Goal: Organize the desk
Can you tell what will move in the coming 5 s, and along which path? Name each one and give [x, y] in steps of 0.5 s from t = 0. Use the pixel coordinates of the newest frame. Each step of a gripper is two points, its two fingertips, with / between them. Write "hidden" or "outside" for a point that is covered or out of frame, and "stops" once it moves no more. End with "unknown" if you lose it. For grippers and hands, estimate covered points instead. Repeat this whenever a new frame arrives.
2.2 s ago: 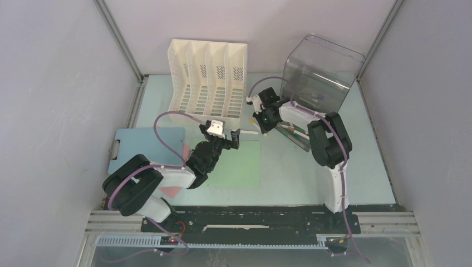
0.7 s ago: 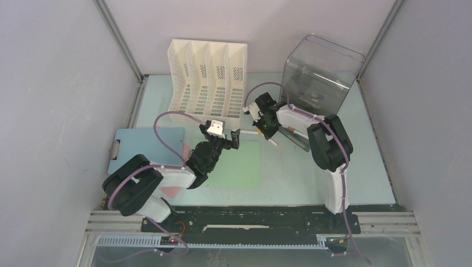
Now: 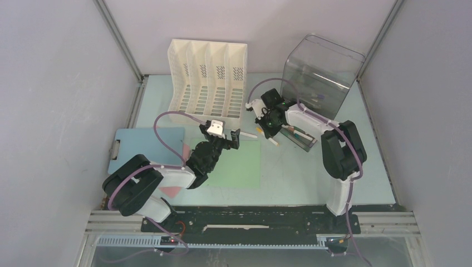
white marker with orange cap: [268, 136] [283, 123] stops
robot's left gripper: [219, 123]/[239, 128] [222, 122]/[241, 128] [233, 125]/[251, 135] [245, 136]/[260, 142] [245, 131]/[263, 126] [239, 137]/[256, 131] [238, 135]/[252, 129] [238, 135]/[251, 130] [238, 135]/[250, 131] [239, 136]/[248, 133] [239, 136]/[241, 136]
robot's right gripper: [268, 136]/[268, 136] [284, 121]/[284, 121] [294, 122]/[299, 116] [286, 120]/[293, 113] stops

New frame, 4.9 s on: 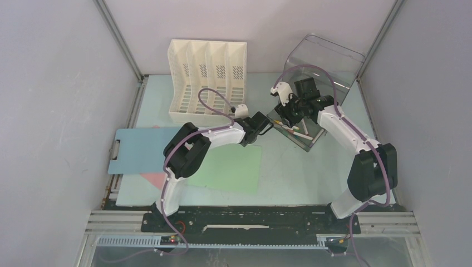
white marker: hidden [244, 140] [246, 141] [249, 142] [253, 143] [256, 140] [258, 139] [259, 140] [260, 140] [260, 141] [264, 136]
robot's left gripper: [239, 136]/[242, 135] [238, 140]/[240, 139] [243, 140]/[244, 139] [249, 142]/[250, 141] [253, 145]/[254, 145] [255, 140]/[256, 140] [258, 140]/[258, 140] [259, 140]/[260, 140] [260, 141]/[260, 141] [258, 139]/[262, 141] [244, 138]/[255, 141]
robot's right gripper: [284, 122]/[290, 115] [283, 123]/[289, 115] [280, 123]/[287, 115] [273, 126]/[278, 119] [270, 127]/[274, 121] [268, 127]/[271, 124] [263, 129]/[265, 128] [259, 132]/[261, 131] [257, 132]/[257, 132] [257, 132]/[257, 132] [262, 128]/[262, 128]

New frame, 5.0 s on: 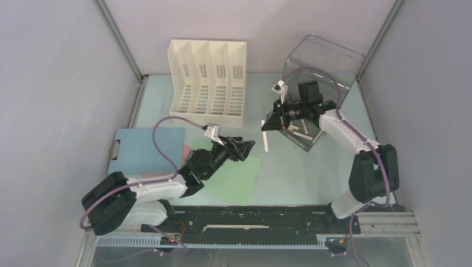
white marker: [265, 136] [286, 124] [299, 117] [300, 121] [300, 123] [300, 123] [300, 123] [301, 123] hidden hidden hidden
smoky transparent drawer: [302, 122] [302, 122] [302, 122] [302, 122] [302, 122] [302, 122] [302, 122] [303, 122] [306, 116] [310, 108] [310, 106]
robot's left gripper: [242, 137]/[254, 141] [210, 138]/[230, 140] [198, 138]/[220, 139] stops
robot's right gripper: [263, 128]/[263, 128] [284, 114]/[284, 114] [300, 110]/[300, 110] [298, 114]/[303, 110] [288, 119]/[293, 114] [284, 124]/[289, 119] [276, 136]/[287, 123] [272, 147]/[281, 134] [278, 143]/[289, 130] [290, 132]/[304, 119] [292, 132]/[306, 120]

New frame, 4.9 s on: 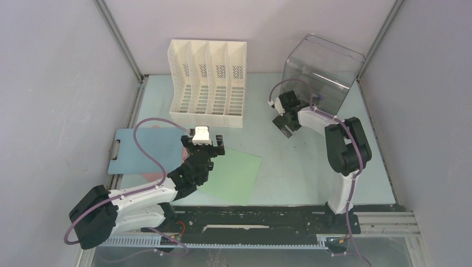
green clipboard: [220, 171] [220, 171] [220, 171] [220, 171] [220, 171] [220, 171] [220, 171] [227, 167] [236, 162] [243, 160] [249, 159]
robot's left gripper: [197, 135]/[219, 135] [197, 135]/[219, 135] [197, 135]/[219, 135] [192, 137]/[214, 136] [181, 148]/[200, 144] [189, 152]/[197, 151] [191, 158]/[195, 158] [193, 157]/[193, 157] [205, 154]/[205, 154] [215, 147]/[215, 147] [225, 143]/[225, 143]
robot's right gripper: [292, 132]/[306, 120] [291, 131]/[304, 118] [282, 120]/[297, 106] [276, 126]/[289, 108] [272, 155]/[276, 137] [272, 154]/[277, 135] [274, 153]/[279, 134] [274, 153]/[278, 134] [273, 154]/[276, 135] [268, 170]/[267, 150] [251, 177]/[252, 155]

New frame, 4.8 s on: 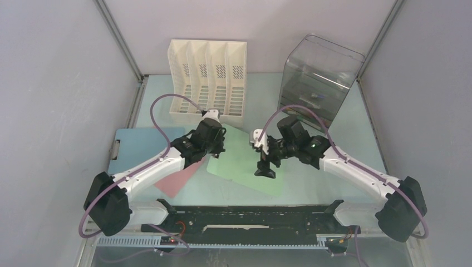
robot's left gripper: [223, 144]/[223, 144] [228, 140]/[228, 140] [226, 142]/[226, 142] [224, 141]/[224, 141] [218, 156]/[227, 156] [224, 156]/[227, 156] [222, 158]/[224, 158] [224, 157]/[224, 157] [225, 147]/[225, 147] [227, 144]/[227, 144] [230, 144]/[230, 144]
robot's right gripper: [255, 174]/[255, 153] [228, 192]/[228, 169] [227, 184]/[230, 167] [233, 181]/[235, 165] [249, 172]/[251, 152] [253, 180]/[253, 160] [255, 177]/[255, 157] [259, 169]/[261, 150] [254, 150]/[257, 135] [249, 139]/[252, 128] [250, 141]/[253, 131]

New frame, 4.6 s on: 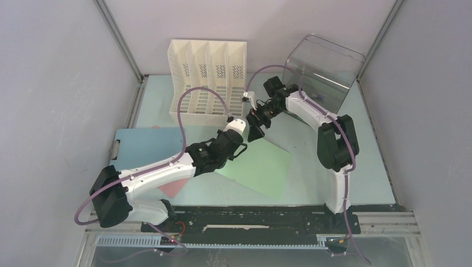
green clipboard: [253, 162] [254, 163] [255, 164] [256, 161] [257, 155] [263, 156] [262, 154] [262, 154] [261, 155] [254, 156] [241, 151]
robot's left gripper: [228, 144]/[228, 144] [231, 143]/[231, 143] [230, 143]/[230, 143] [214, 145]/[231, 150] [208, 151]/[224, 155] [223, 160]/[233, 169] [228, 160]/[237, 170] [239, 164]/[243, 171] [245, 164]/[245, 164] [241, 161]/[241, 161] [226, 151]/[226, 151]
robot's right gripper: [249, 140]/[253, 129] [250, 143]/[252, 134] [251, 139]/[251, 138] [254, 140]/[254, 140] [260, 131]/[260, 131] [272, 135]/[272, 135] [274, 134]/[274, 134] [274, 134]/[274, 134] [274, 135]/[274, 135] [275, 138]/[273, 132] [281, 135]/[281, 126]

